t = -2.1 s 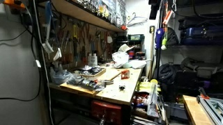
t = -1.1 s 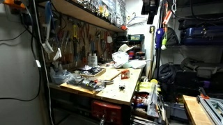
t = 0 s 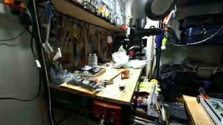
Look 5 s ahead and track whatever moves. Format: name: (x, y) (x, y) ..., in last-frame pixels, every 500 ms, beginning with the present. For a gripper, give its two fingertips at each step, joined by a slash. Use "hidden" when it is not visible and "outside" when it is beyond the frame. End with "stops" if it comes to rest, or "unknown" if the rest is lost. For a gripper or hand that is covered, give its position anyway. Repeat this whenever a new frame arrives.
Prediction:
small red box: (125, 74) (125, 74) (125, 74) (125, 74) (125, 74) (125, 74) (126, 74) (125, 73) (119, 70) (113, 67) (107, 65)
gripper: (140, 53)/(128, 55) (140, 57)/(128, 59) (140, 60)/(128, 62) (135, 68)/(124, 68) (131, 73)/(120, 73) (129, 75)/(119, 74) (125, 75)/(120, 75) (123, 75)/(121, 75) (118, 67)/(117, 67) (109, 65)/(107, 65) (108, 65)/(106, 65)

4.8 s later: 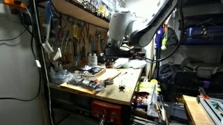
small red box: (110, 65) (102, 67) (94, 68) (87, 70) (85, 71) (83, 73) stops
gripper: (108, 65)/(106, 65) (104, 65)/(102, 65) (94, 69)/(92, 69) (88, 73)/(87, 73) (87, 76)/(86, 77) (87, 78)/(86, 78) (85, 73)/(82, 76) (94, 64)/(86, 67) (112, 57)/(104, 60) (124, 55)/(116, 58) (132, 58)/(124, 61)

